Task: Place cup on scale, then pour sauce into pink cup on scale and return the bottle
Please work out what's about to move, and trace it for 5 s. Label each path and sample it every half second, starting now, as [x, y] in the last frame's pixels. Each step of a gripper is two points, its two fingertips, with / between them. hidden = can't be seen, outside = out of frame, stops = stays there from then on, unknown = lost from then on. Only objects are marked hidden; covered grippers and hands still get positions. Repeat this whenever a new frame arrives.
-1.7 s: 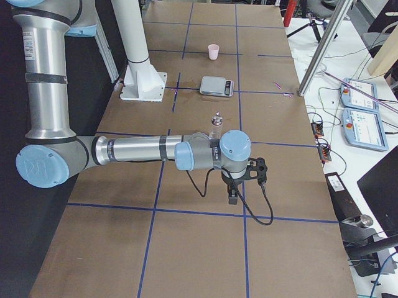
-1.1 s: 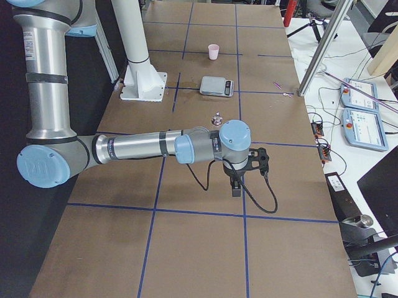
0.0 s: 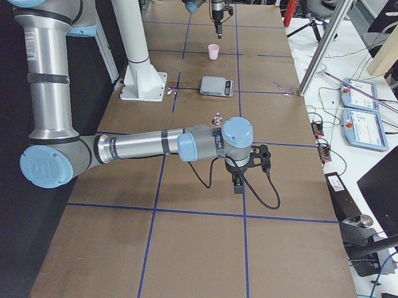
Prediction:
pink cup: [213, 52] [213, 52] [213, 52] [213, 52] [213, 51] [212, 50] [212, 50] [213, 58] [213, 66] [214, 73] [214, 76]
robot's left gripper: [217, 33]/[219, 38] [216, 38]/[218, 44] [216, 40]/[218, 46] [213, 42]/[215, 48] [212, 44]/[213, 50] [212, 48]/[212, 49] [212, 45]/[212, 45] [215, 45]/[215, 46] [215, 60]/[215, 60] [212, 69]/[212, 70] [212, 72]/[212, 73]

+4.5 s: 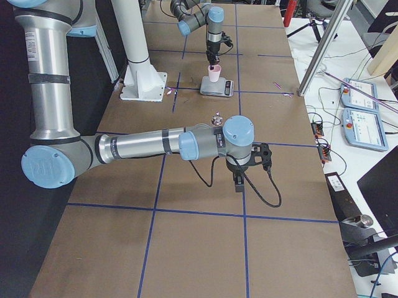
robot's left gripper: [212, 69]/[212, 69] [212, 72]/[212, 73] [212, 73]/[212, 73] [210, 68]/[215, 74] [212, 53]/[217, 59] [217, 36]/[221, 41] [221, 22]/[224, 26] [225, 9]/[225, 14] [225, 1]/[224, 8] outside outside
robot's right gripper: [236, 166]/[238, 187] [236, 165]/[239, 187] [236, 165]/[239, 187] [236, 164]/[239, 185] [235, 150]/[237, 171] [222, 117]/[220, 137] [210, 103]/[206, 120] [204, 108]/[199, 124] [202, 113]/[199, 127] [208, 116]/[206, 129] [213, 119]/[211, 132]

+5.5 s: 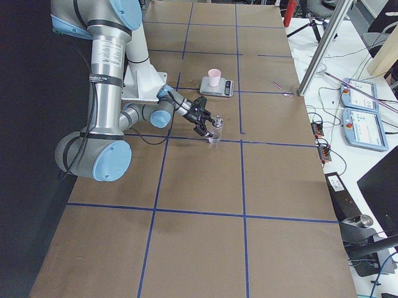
clear glass sauce bottle: [215, 129] [215, 129] [215, 129] [215, 129] [215, 129] [216, 129] [217, 129] [219, 129] [224, 122] [231, 111] [234, 102]
robot's right gripper: [215, 124]/[213, 136] [216, 125]/[213, 136] [217, 126]/[214, 137] [217, 127]/[215, 138] [218, 126]/[216, 136] [219, 126]/[217, 137] [219, 127]/[217, 137] [222, 129]/[220, 137] [229, 120]/[228, 128] [235, 109]/[236, 116] [239, 98]/[242, 102]

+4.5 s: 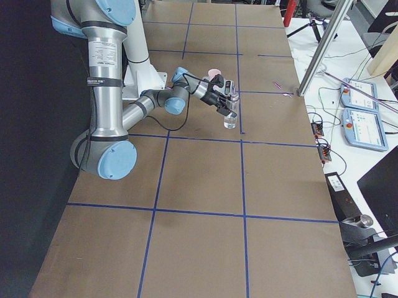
clear glass sauce bottle: [231, 112] [234, 102] [237, 92] [235, 88] [232, 86] [230, 83] [231, 79] [230, 77] [229, 75] [229, 72] [228, 70]
robot's right gripper: [235, 110]/[236, 117] [239, 98]/[242, 103] [240, 92]/[245, 93] [237, 87]/[241, 85] [232, 85]/[236, 82] [232, 85]/[236, 78] [235, 83]/[238, 74] [234, 83]/[237, 73] [233, 81]/[235, 70] [232, 78]/[233, 66] [232, 75]/[232, 63]

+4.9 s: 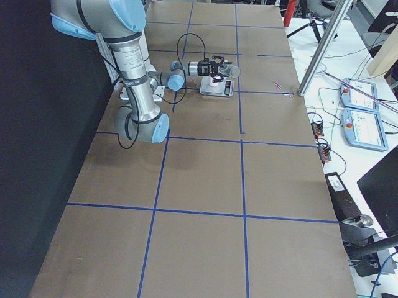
clear glass sauce bottle: [228, 70] [227, 68] [225, 66] [226, 70] [226, 73] [226, 76] [227, 78] [228, 83] [230, 89] [233, 97] [237, 107]
robot's right gripper: [232, 76]/[232, 64] [231, 72]/[231, 60] [230, 71]/[229, 59] [230, 74]/[229, 62] [230, 79]/[229, 68] [230, 80]/[230, 70] [230, 79]/[231, 71] [229, 81]/[231, 77] [231, 86]/[233, 84] [235, 97]/[238, 98] [239, 105]/[243, 108]

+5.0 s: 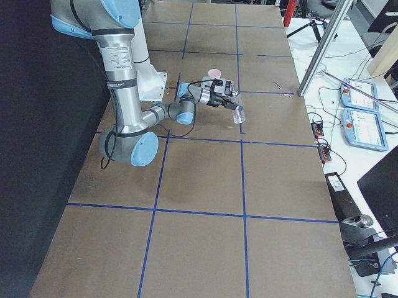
clear glass sauce bottle: [237, 107] [231, 111] [227, 115] [224, 119] [224, 123] [224, 127] [223, 129] [222, 129] stops
robot's right gripper: [239, 106]/[243, 109] [235, 108]/[238, 113] [229, 113]/[230, 121] [228, 118]/[227, 127] [228, 123]/[227, 132] [228, 127]/[226, 136] [227, 128]/[226, 137] [226, 128]/[225, 137] [225, 128]/[224, 137] [225, 128]/[223, 137] [224, 127]/[221, 140]

